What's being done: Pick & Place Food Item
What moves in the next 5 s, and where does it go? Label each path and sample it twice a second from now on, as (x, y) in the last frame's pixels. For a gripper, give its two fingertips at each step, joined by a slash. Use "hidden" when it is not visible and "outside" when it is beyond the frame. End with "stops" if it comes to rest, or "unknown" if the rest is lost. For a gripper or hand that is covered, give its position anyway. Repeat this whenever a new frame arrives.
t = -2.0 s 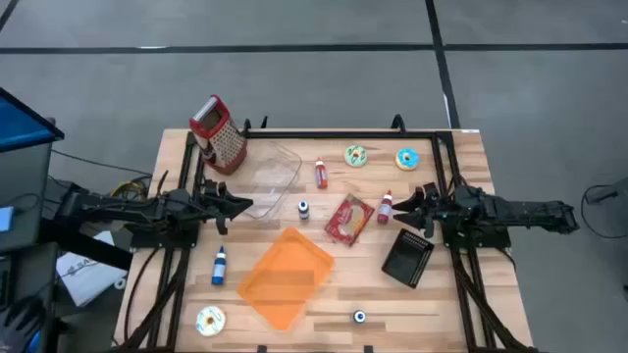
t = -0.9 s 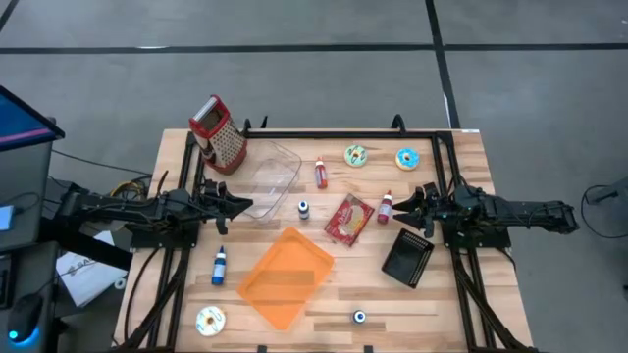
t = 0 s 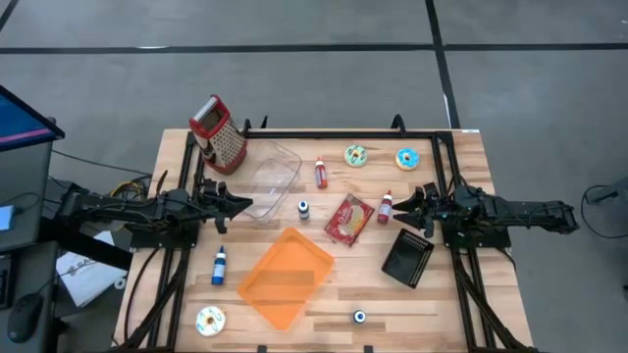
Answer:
robot's left gripper: (253, 201)/(253, 202) (252, 203)/(252, 204) (256, 201)/(255, 201) (251, 183)/(251, 184) (243, 174)/(242, 175) (243, 213)/(232, 218) (223, 292)/(218, 296) (206, 289)/(215, 293) (213, 270)/(226, 273) (208, 256)/(225, 259) (214, 251)/(229, 254)
robot's right gripper: (393, 216)/(392, 207) (393, 216)/(392, 207) (393, 216)/(392, 207) (400, 204)/(395, 197) (412, 194)/(403, 190) (416, 182)/(407, 180) (416, 180)/(407, 178) (420, 178)/(410, 176) (425, 175)/(414, 173) (423, 177)/(413, 174) (420, 178)/(411, 176)

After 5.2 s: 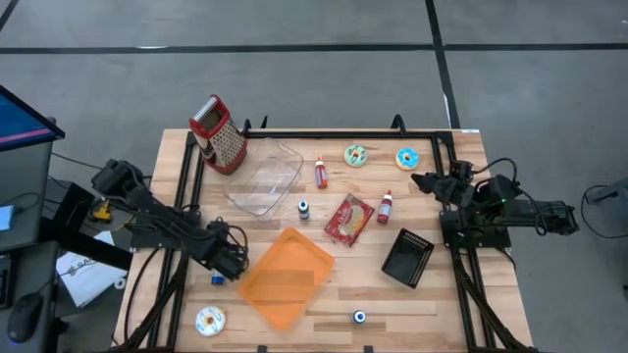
blue squeeze bottle: (219, 267) (219, 267) (221, 266) (234, 256) (257, 215) (267, 171) (268, 166) (270, 160) (274, 165) (277, 167) hidden
robot's left gripper: (214, 251)/(230, 254) (216, 254)/(230, 256) (218, 251)/(225, 252) (241, 248)/(246, 250) (268, 190)/(272, 195) (265, 157)/(272, 160) (264, 146)/(271, 146) (267, 143)/(274, 143) (270, 152)/(277, 151) (271, 153)/(279, 152) (273, 145)/(282, 145)

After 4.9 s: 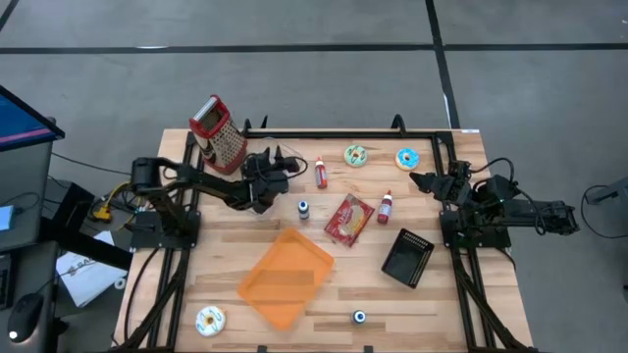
blue squeeze bottle: (303, 210) (303, 210) (303, 210) (303, 210) (303, 210) (303, 210) (303, 210) (303, 210) (303, 210) (304, 206) (305, 195)
robot's left gripper: (270, 147)/(278, 146) (311, 204)/(311, 214) (299, 203)/(299, 222) (308, 204)/(305, 223) (309, 203)/(305, 221) (310, 202)/(306, 219) (306, 199)/(303, 216) (305, 201)/(303, 217) (305, 204)/(304, 215) (306, 203)/(305, 209) (305, 188)/(306, 194)

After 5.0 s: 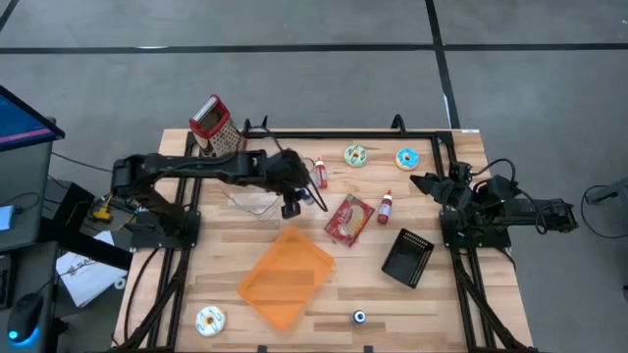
blue squeeze bottle: (305, 195) (262, 172) (249, 170) (257, 157) (262, 161) (268, 165) stops
robot's left gripper: (305, 188)/(306, 194) (264, 169)/(266, 175) (251, 168)/(255, 173) (256, 149)/(261, 152) (261, 154)/(265, 156) (264, 154)/(269, 157) (263, 155)/(268, 158) (263, 158)/(268, 161) stops

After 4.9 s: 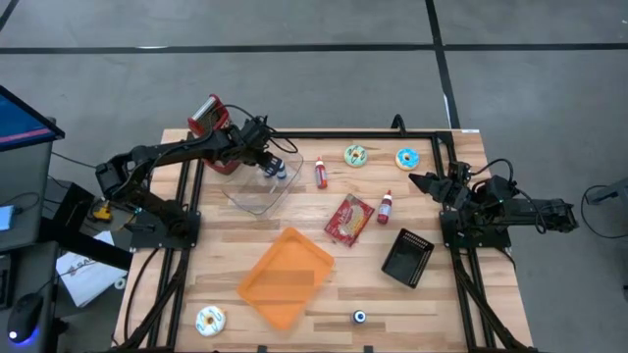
robot's left gripper: (264, 156)/(271, 160) (269, 158)/(275, 162) (266, 157)/(270, 162) (285, 200)/(284, 212) (284, 200)/(284, 212) (291, 229)/(288, 242) (322, 267)/(320, 283) (350, 308)/(346, 325) (361, 312)/(357, 332) (364, 314)/(359, 333) (366, 306)/(362, 325)
robot's right gripper: (416, 179)/(409, 175) (416, 178)/(409, 175) (416, 177)/(409, 174) (417, 178)/(410, 175) (408, 200)/(402, 194) (393, 233)/(394, 226) (402, 249)/(403, 240) (410, 258)/(410, 247) (407, 253)/(408, 242) stops

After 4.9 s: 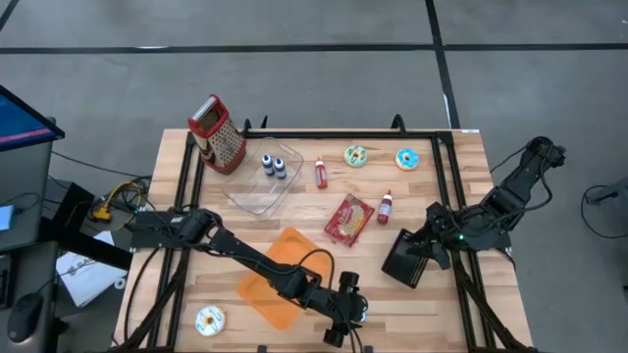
robot's left gripper: (366, 307)/(362, 326) (365, 309)/(361, 328) (366, 312)/(362, 329) (365, 314)/(363, 326) (365, 308)/(364, 316) (353, 242)/(357, 249) (291, 176)/(298, 178) (251, 171)/(258, 171) (258, 163)/(265, 163) (259, 167)/(265, 167) (263, 165)/(269, 165)
robot's right gripper: (407, 251)/(407, 241) (407, 251)/(407, 240) (407, 251)/(407, 240) (407, 251)/(407, 240) (407, 251)/(407, 240) (406, 249)/(406, 238) (404, 244)/(406, 233) (406, 241)/(407, 231) (403, 234)/(406, 225) stops

